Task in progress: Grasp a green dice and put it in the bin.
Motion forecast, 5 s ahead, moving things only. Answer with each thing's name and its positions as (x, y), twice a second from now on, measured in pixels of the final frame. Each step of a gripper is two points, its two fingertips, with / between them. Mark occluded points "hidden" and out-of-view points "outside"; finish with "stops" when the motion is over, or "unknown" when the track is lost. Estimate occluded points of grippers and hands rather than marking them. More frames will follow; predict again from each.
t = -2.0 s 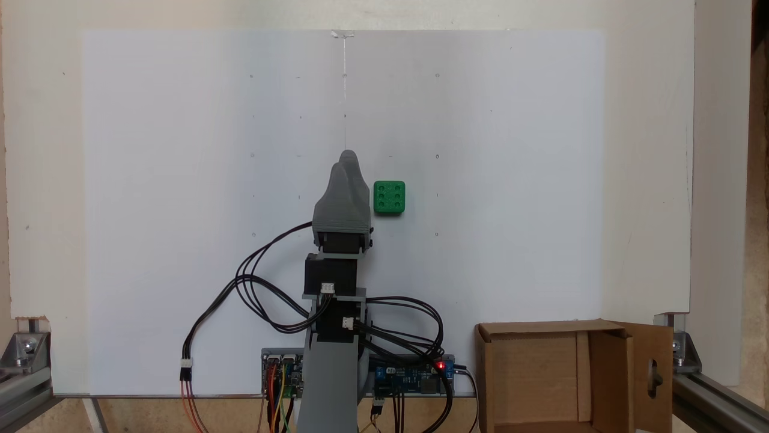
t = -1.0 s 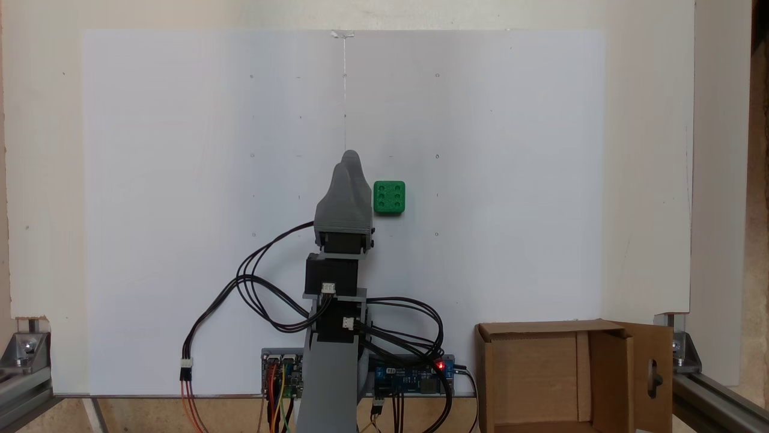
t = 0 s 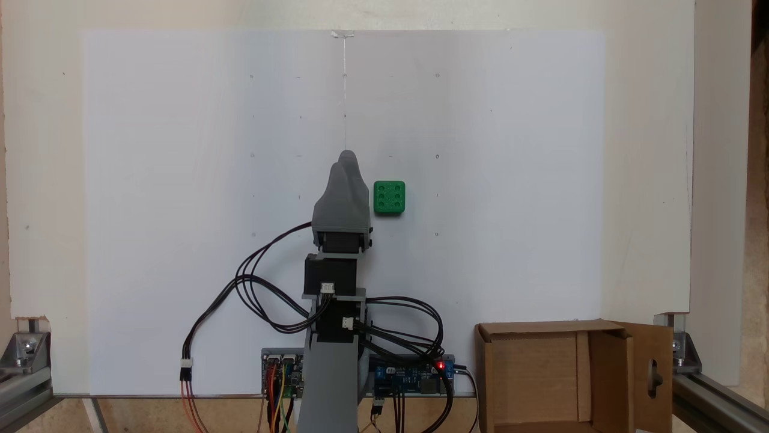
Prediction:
grey robot gripper: (348, 152)/(338, 165) (355, 142)/(352, 145) (363, 119)/(362, 125) (375, 195)/(371, 204) (381, 198)/(377, 226) (386, 173)/(381, 223) (389, 156)/(383, 214) (388, 165)/(383, 219) stops

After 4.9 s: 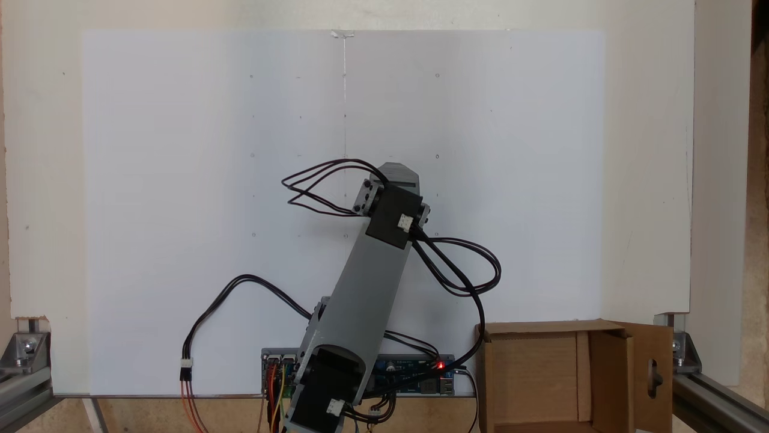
green dice: hidden hidden hidden hidden hidden hidden hidden (547, 290) (571, 353) (566, 368) (558, 367)
grey robot gripper: (393, 165)/(387, 219) (394, 161)/(388, 216) (395, 160)/(388, 215) (395, 169)/(388, 215) (394, 179)/(388, 214) (403, 156)/(397, 190) (409, 160)/(402, 195) (531, 255)/(512, 286) (585, 347)/(562, 369) (604, 365)/(564, 386) (613, 267)/(572, 297)

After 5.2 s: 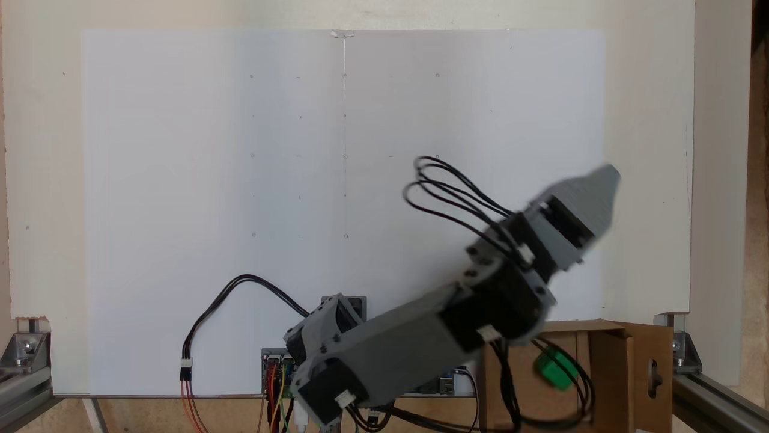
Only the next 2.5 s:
grey robot gripper: (613, 168)/(582, 207) (379, 97)/(376, 111) (344, 120)/(344, 126) (348, 141)/(342, 143) (351, 152)/(336, 158) (350, 152)/(333, 168)

